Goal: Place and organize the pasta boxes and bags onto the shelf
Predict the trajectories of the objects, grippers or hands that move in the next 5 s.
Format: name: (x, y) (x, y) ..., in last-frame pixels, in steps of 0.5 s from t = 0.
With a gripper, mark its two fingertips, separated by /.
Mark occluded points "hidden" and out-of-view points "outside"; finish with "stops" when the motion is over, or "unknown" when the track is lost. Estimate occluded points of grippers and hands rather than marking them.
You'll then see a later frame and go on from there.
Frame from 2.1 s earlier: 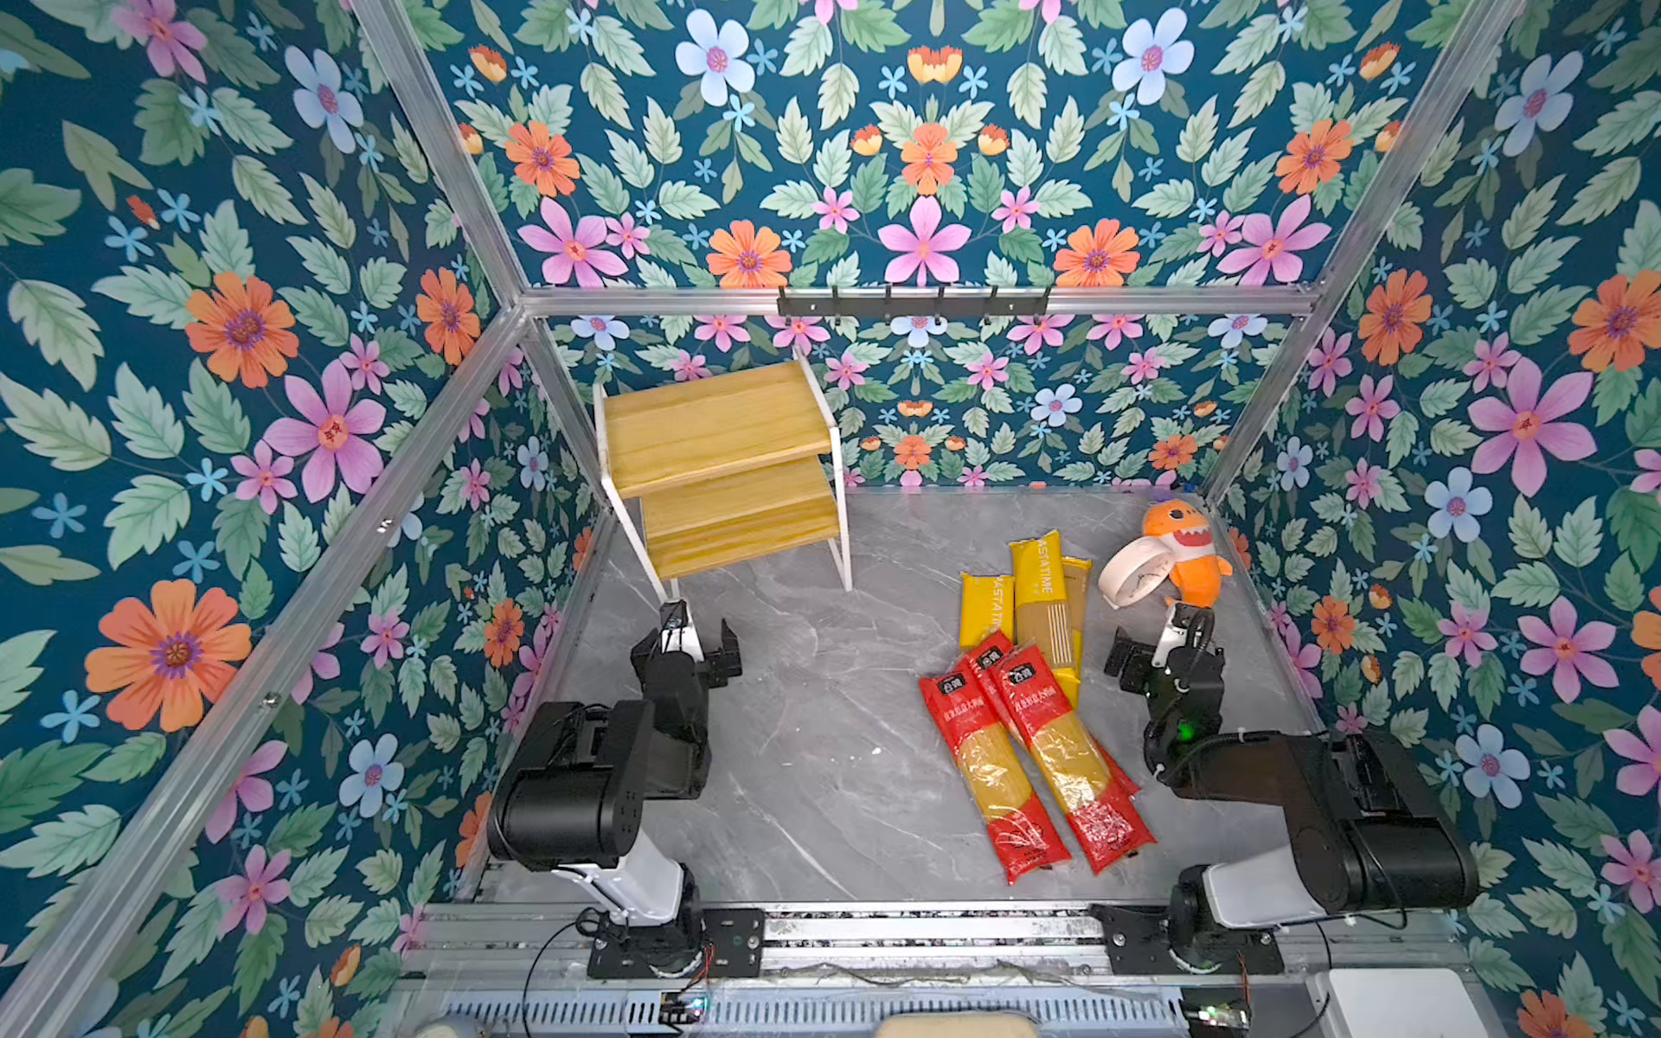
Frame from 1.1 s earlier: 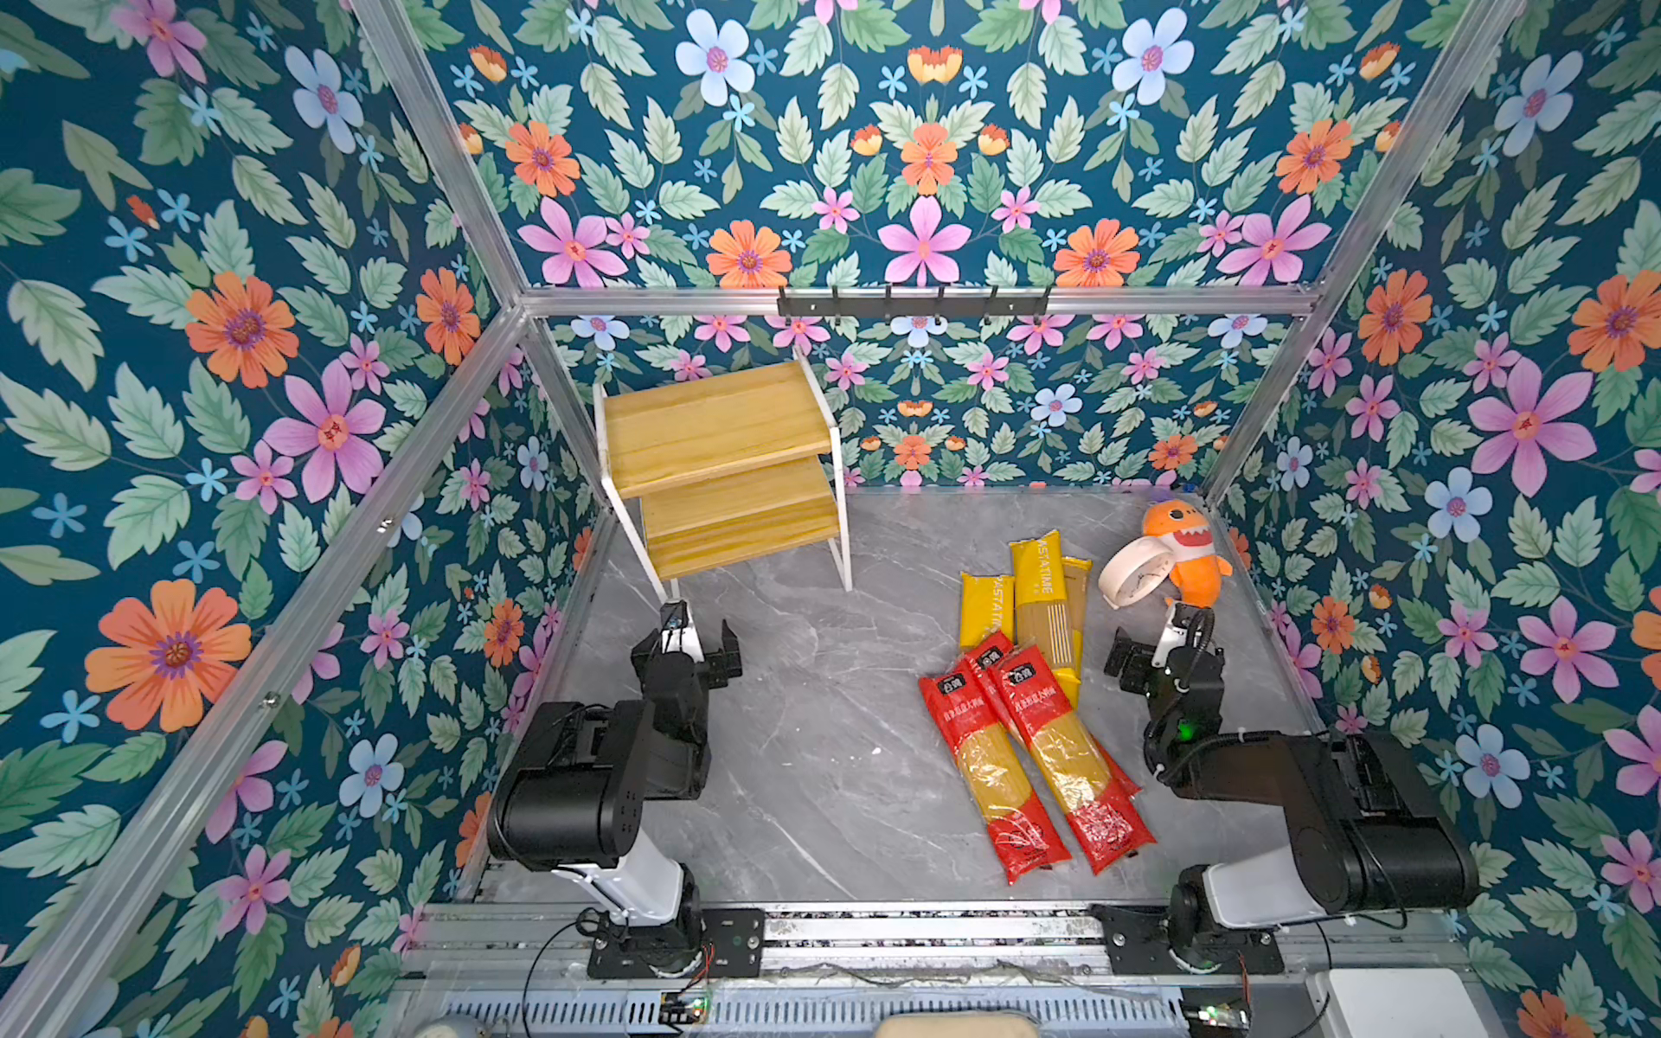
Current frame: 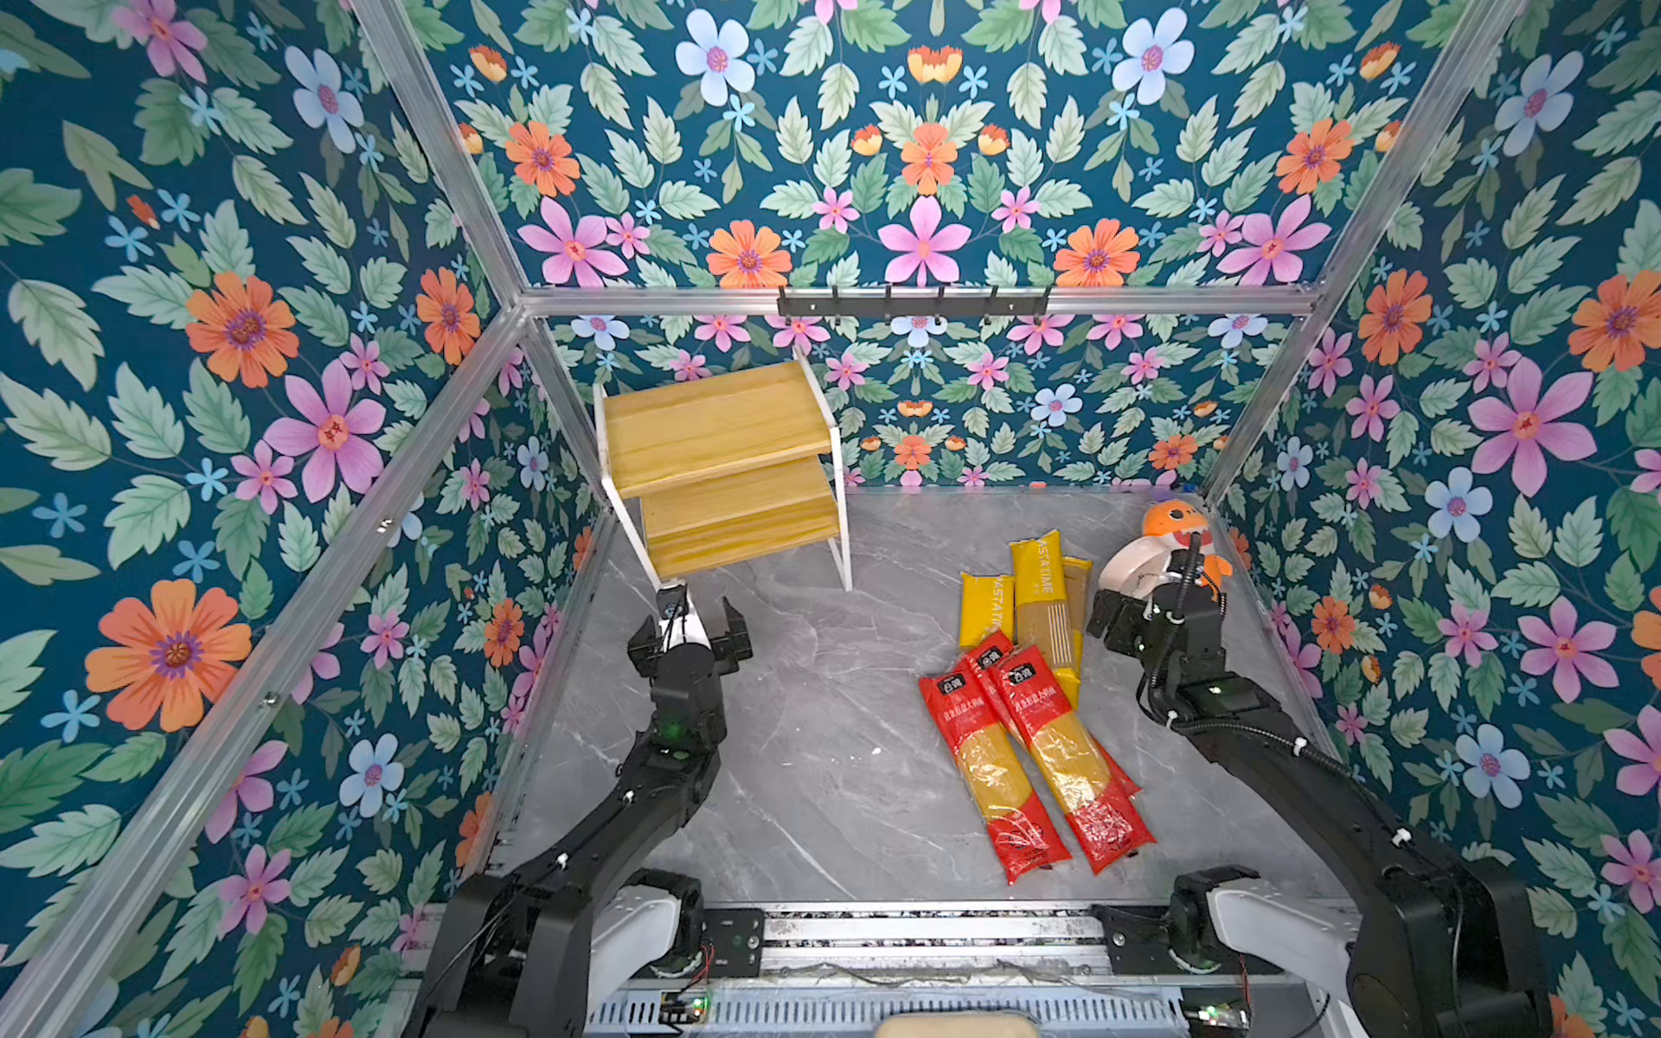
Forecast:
red spaghetti bag: (994, 771) (994, 771) (994, 771) (984, 773) (946, 776) (925, 773) (907, 761) (885, 732) (888, 641) (859, 601) (830, 579)
robot's left gripper: (653, 618)/(722, 602) (674, 620)/(727, 597) (842, 685)/(890, 678) (919, 713)/(956, 713) (863, 680)/(893, 667) (839, 723)/(875, 713) (827, 715)/(852, 701) (808, 675)/(833, 657) (820, 673)/(846, 670) (848, 634)/(865, 640) (848, 610)/(852, 610)
robot's right gripper: (1099, 597)/(1159, 616) (1031, 636)/(1073, 650) (998, 725)/(1032, 729) (986, 770)/(1015, 773) (917, 736)/(939, 743) (934, 754)/(963, 755) (889, 754)/(900, 756) (887, 718)/(891, 719) (895, 639)/(897, 639) (869, 600)/(870, 599) (850, 571)/(853, 570)

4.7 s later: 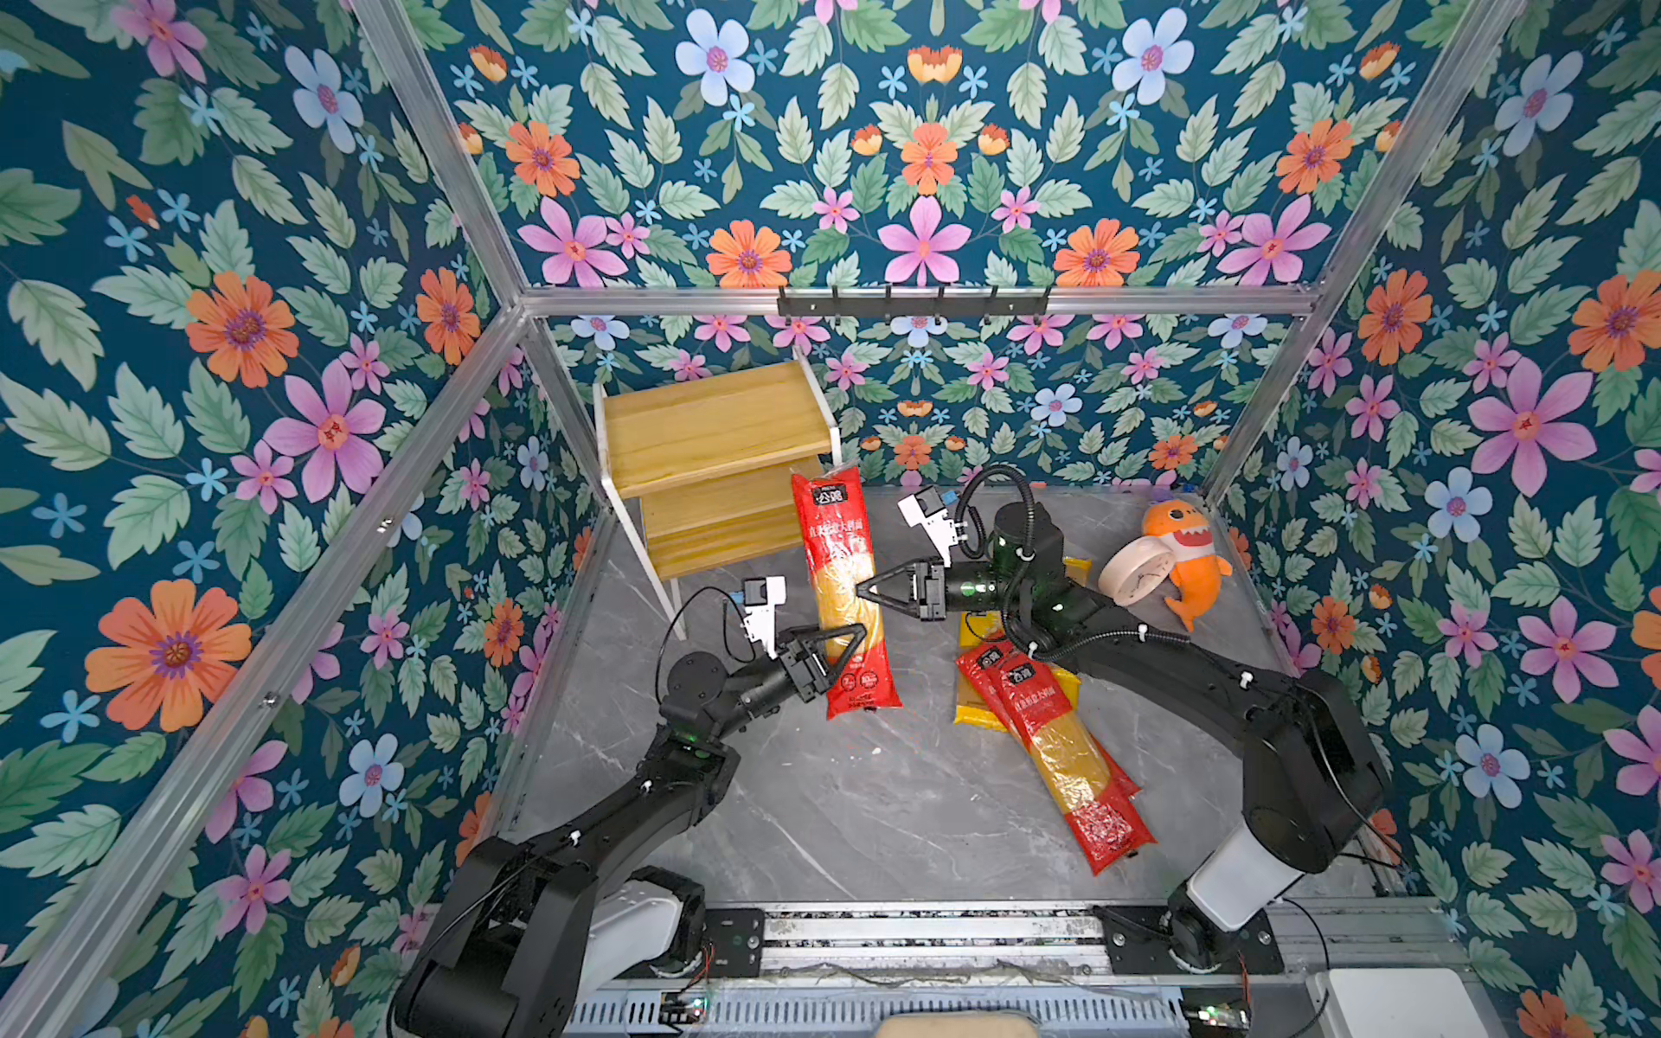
red spaghetti bag: (843, 592) (820, 571) (806, 548) (796, 530) (785, 513) (727, 477) (676, 455) (661, 457) (659, 457) (651, 453) (641, 450)
robot's left gripper: (853, 624)/(864, 629) (835, 600)/(840, 599) (818, 575)/(821, 571) (810, 584)/(814, 577) (803, 568)/(805, 566) (730, 518)/(731, 514) (674, 487)/(673, 476) (668, 518)/(661, 485) (708, 543)/(714, 519) (685, 515)/(687, 504) (661, 503)/(661, 500)
robot's right gripper: (858, 589)/(858, 588) (853, 579)/(861, 580) (840, 619)/(846, 622) (834, 609)/(835, 609) (822, 584)/(826, 586) (850, 590)/(856, 594) (854, 595)/(860, 600) (854, 597)/(860, 602) (842, 597)/(848, 602) (840, 606)/(847, 609) (840, 610)/(847, 614)

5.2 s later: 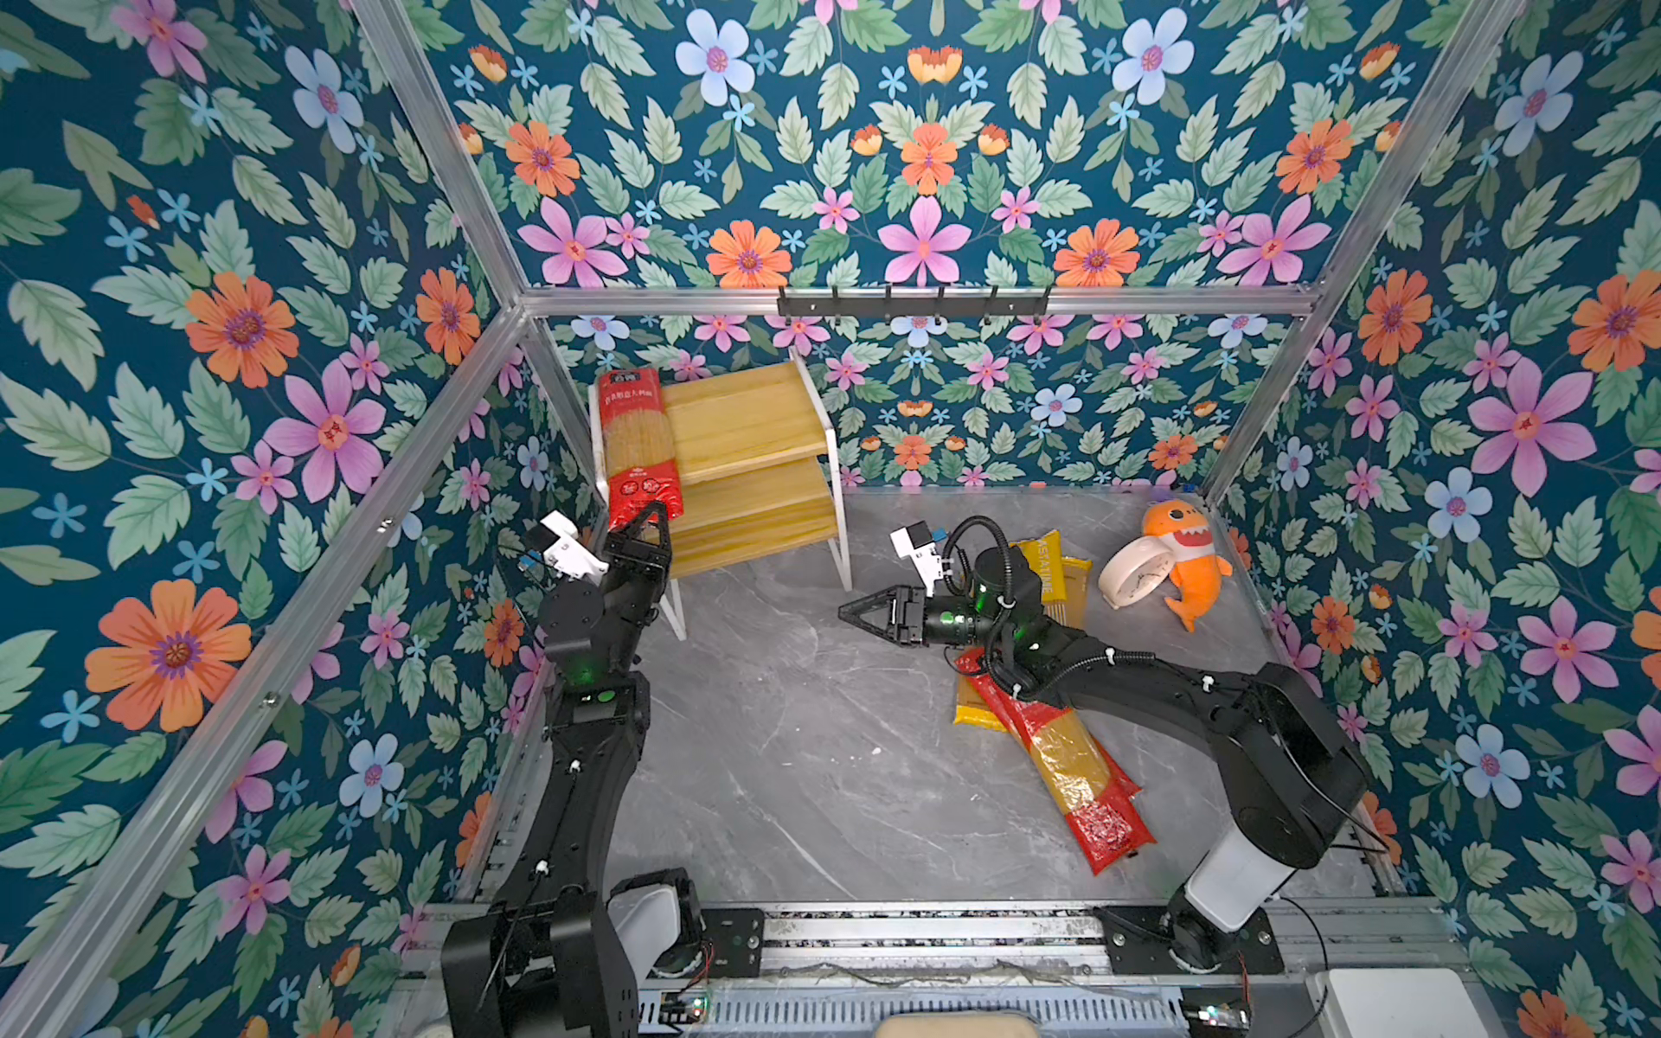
red spaghetti bag: (1069, 758) (1069, 758) (1069, 758) (1069, 758) (1069, 758) (1058, 750) (1024, 726) (991, 704) (972, 691) (948, 685) (935, 667)
robot's left gripper: (657, 505)/(657, 502) (653, 520)/(657, 495) (773, 605)/(799, 591) (869, 667)/(909, 667) (860, 675)/(899, 670) (876, 672)/(918, 673) (952, 688)/(992, 704) (974, 694)/(1004, 708) (967, 693)/(977, 698) (941, 680)/(950, 685) (921, 658)/(927, 664)
robot's right gripper: (840, 612)/(848, 616) (846, 617)/(854, 620) (938, 632)/(961, 635) (999, 707)/(1041, 697) (1000, 704)/(1020, 697) (1011, 685)/(1013, 685) (994, 651)/(994, 651) (982, 635)/(982, 635) (965, 631)/(965, 631) (937, 608)/(958, 608) (953, 596)/(965, 599)

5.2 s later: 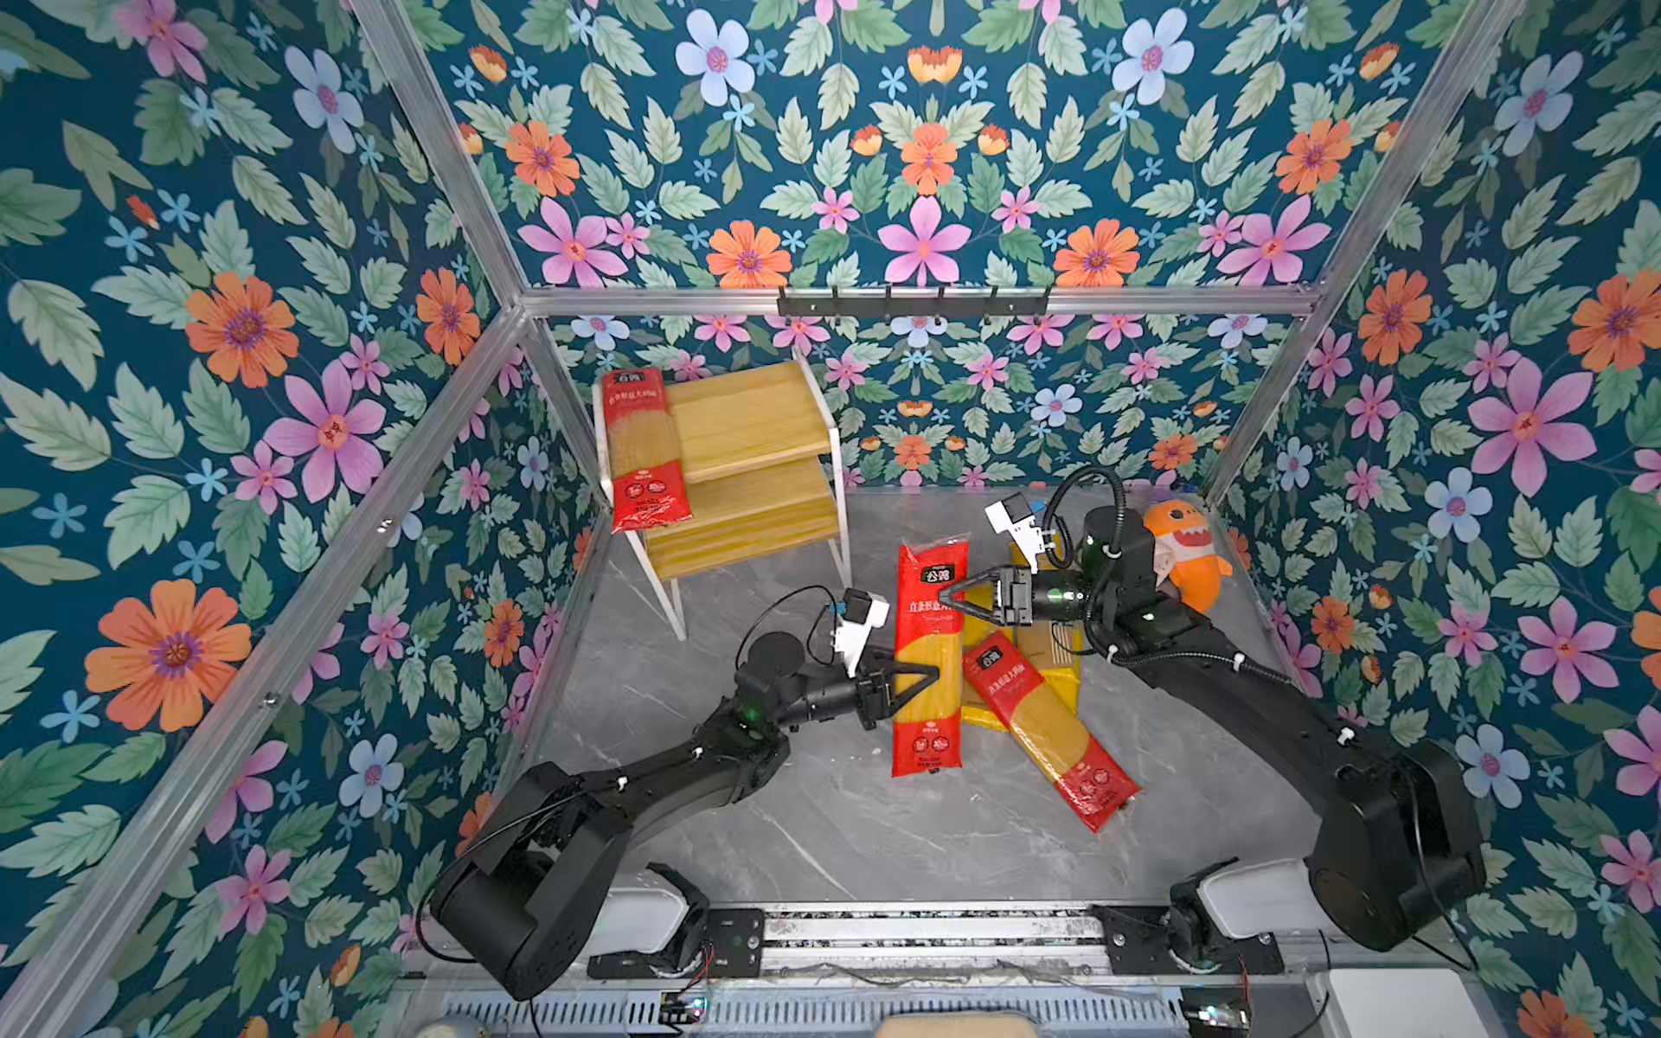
red spaghetti bag: (929, 659) (919, 644) (880, 590) (848, 547) (827, 518) (807, 489) (767, 458) (721, 439) (707, 434) stops
robot's left gripper: (932, 662)/(937, 669) (920, 647)/(927, 658) (890, 616)/(895, 621) (861, 546)/(866, 546) (855, 538)/(858, 537) (827, 544)/(836, 539) (768, 590)/(789, 586) (760, 626)/(784, 621) (769, 629)/(792, 624) stops
robot's right gripper: (939, 595)/(944, 595) (921, 575)/(921, 575) (897, 556)/(897, 559) (893, 613)/(896, 616) (878, 615)/(880, 616) (860, 588)/(861, 589) (797, 514)/(799, 516) (721, 483)/(726, 489) stops

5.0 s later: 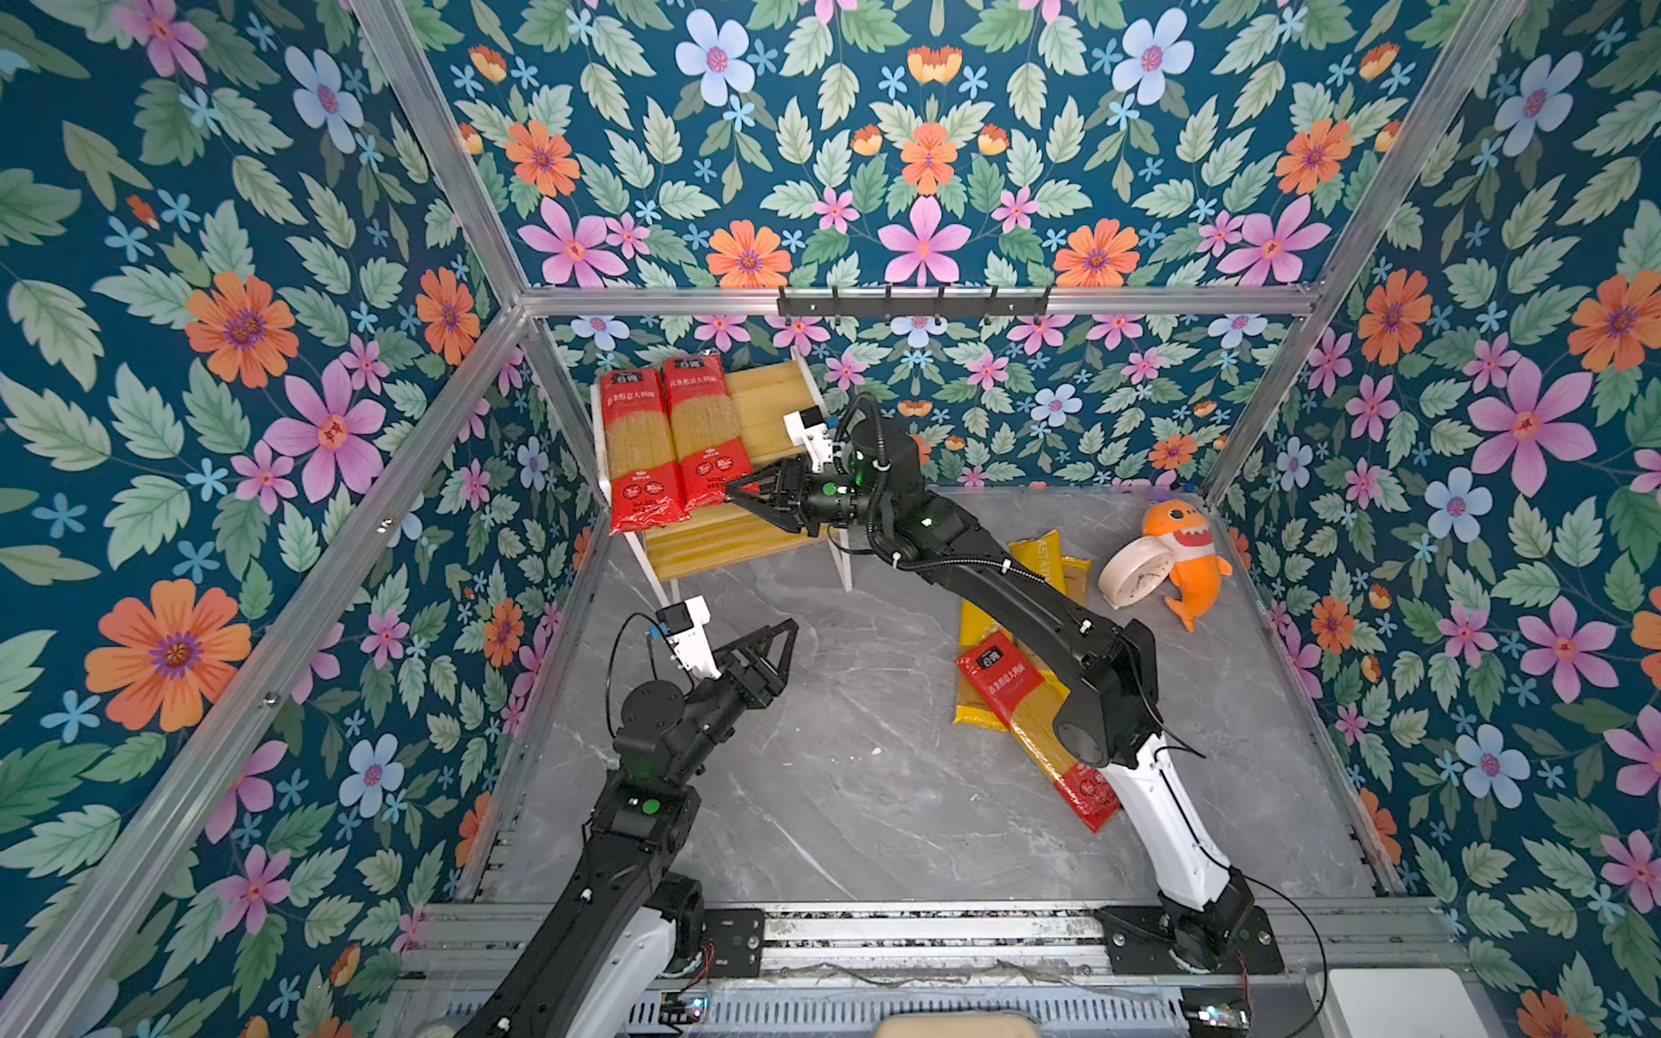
red spaghetti bag: (1048, 729) (1048, 729) (1048, 729) (1048, 729) (1042, 731) (1030, 734) (1024, 730) (1004, 681) (958, 614) (923, 578) (905, 563)
robot's left gripper: (773, 629)/(795, 624) (805, 654)/(833, 655) (903, 664)/(936, 672) (957, 688)/(989, 695) (982, 691)/(1012, 693) (958, 686)/(986, 686) (928, 675)/(954, 676) (918, 636)/(945, 638) (885, 631)/(918, 639) (885, 640)/(911, 651) (907, 621)/(915, 627)
robot's right gripper: (726, 487)/(733, 496) (804, 548)/(812, 560) (973, 627)/(997, 636) (1053, 694)/(1092, 712) (1036, 717)/(1069, 738) (1028, 727)/(1062, 743) (1018, 733)/(1025, 737) (1004, 690)/(1008, 693) (953, 616)/(956, 617) (926, 581)/(927, 581) (911, 582)/(911, 581)

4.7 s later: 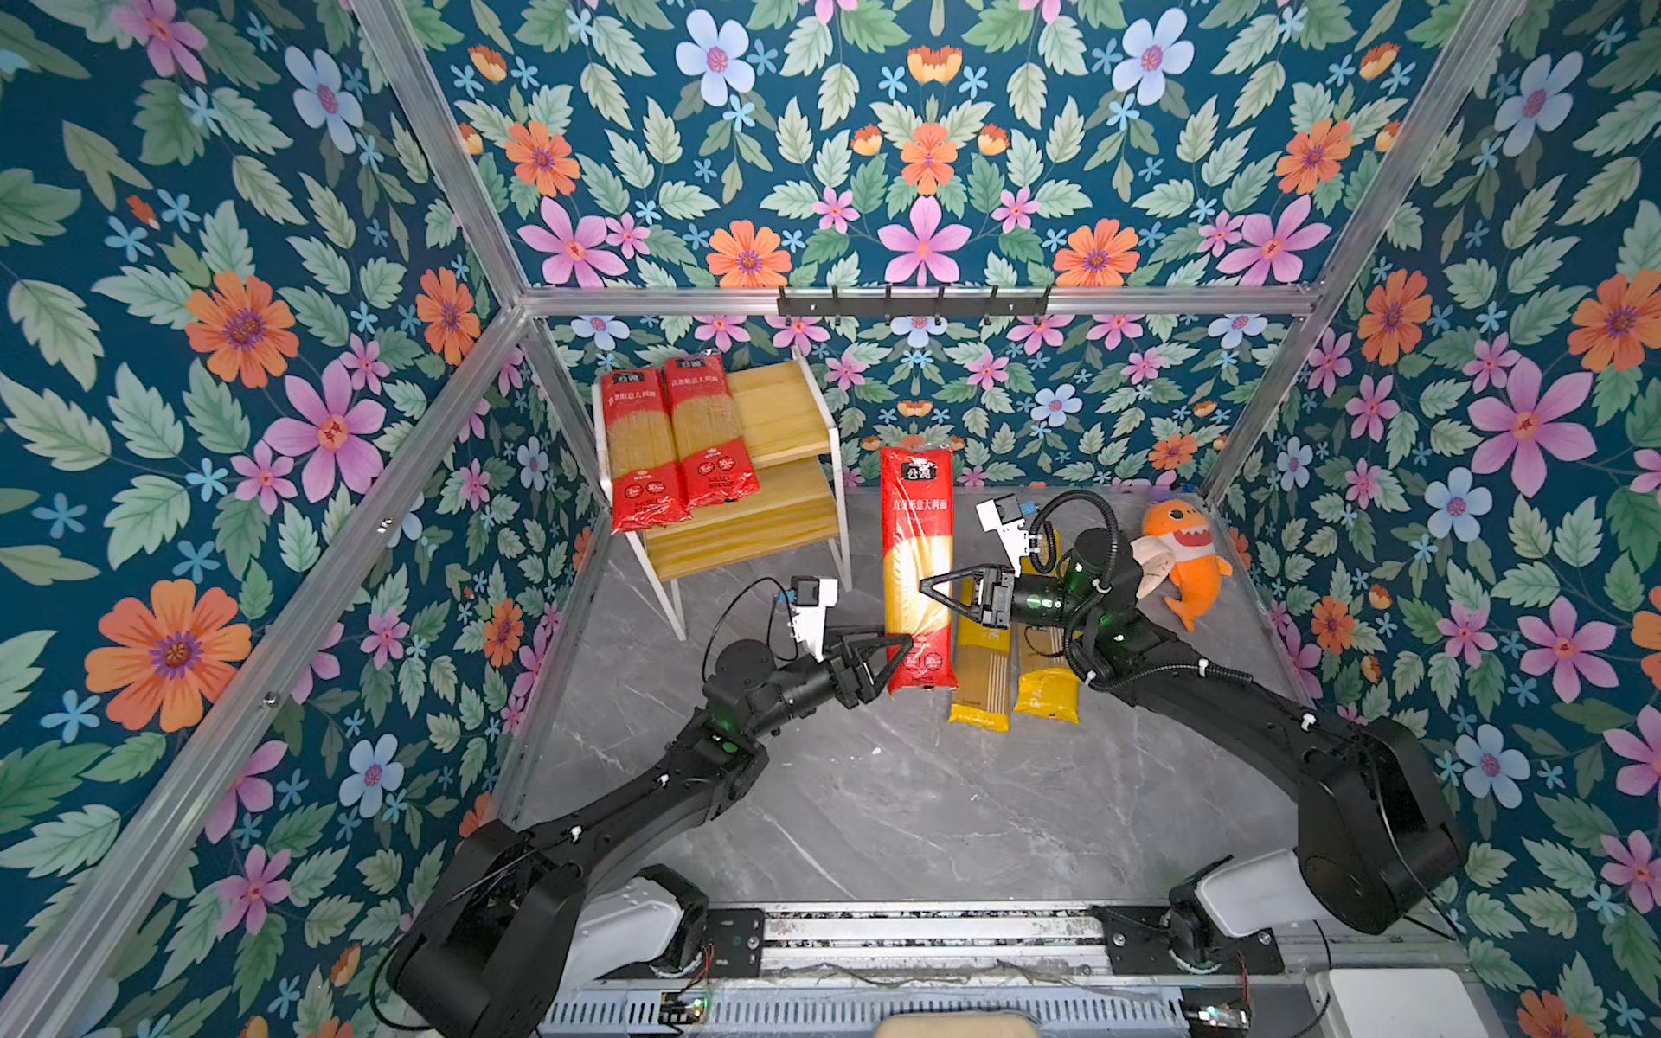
red spaghetti bag: (916, 571) (898, 558) (874, 534) (850, 510) (822, 487) (790, 445) (770, 419) stops
robot's left gripper: (889, 628)/(910, 639) (908, 614)/(912, 617) (898, 583)/(902, 584) (887, 557)/(891, 557) (842, 558)/(857, 558) (821, 595)/(839, 596) (818, 616)/(838, 616) (831, 614)/(852, 614) (833, 611)/(855, 610) (846, 633)/(874, 634) (880, 660)/(915, 665)
robot's right gripper: (922, 585)/(922, 584) (908, 572)/(908, 570) (922, 599)/(926, 598) (903, 585)/(905, 584) (874, 545)/(874, 546) (804, 486)/(805, 488) (783, 456)/(788, 466) (784, 469)/(785, 472) (778, 452)/(785, 465) (805, 514)/(816, 531) (935, 607)/(955, 622)

